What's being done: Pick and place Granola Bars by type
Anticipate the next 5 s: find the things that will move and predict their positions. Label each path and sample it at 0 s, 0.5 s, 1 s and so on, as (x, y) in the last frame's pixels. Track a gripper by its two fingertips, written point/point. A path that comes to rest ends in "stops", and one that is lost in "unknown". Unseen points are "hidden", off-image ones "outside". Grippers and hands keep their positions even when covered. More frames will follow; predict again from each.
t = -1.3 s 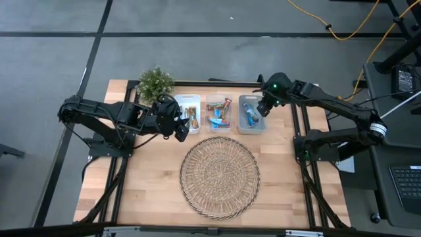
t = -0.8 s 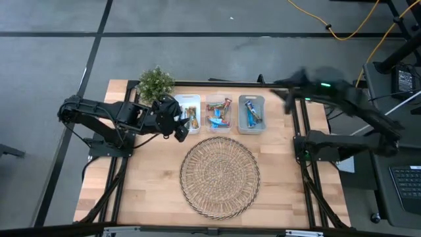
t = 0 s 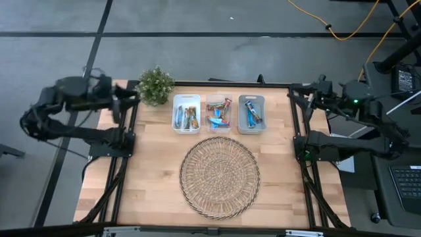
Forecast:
robot's left gripper: (144, 94)/(146, 101) (159, 110)/(158, 115) (167, 126)/(165, 133) (169, 129)/(169, 137) stops
robot's right gripper: (287, 95)/(289, 88) (280, 98)/(283, 91) (277, 100)/(279, 93) (277, 100)/(279, 93) (275, 112)/(276, 104) (266, 133)/(265, 126) (262, 145)/(261, 139) stops

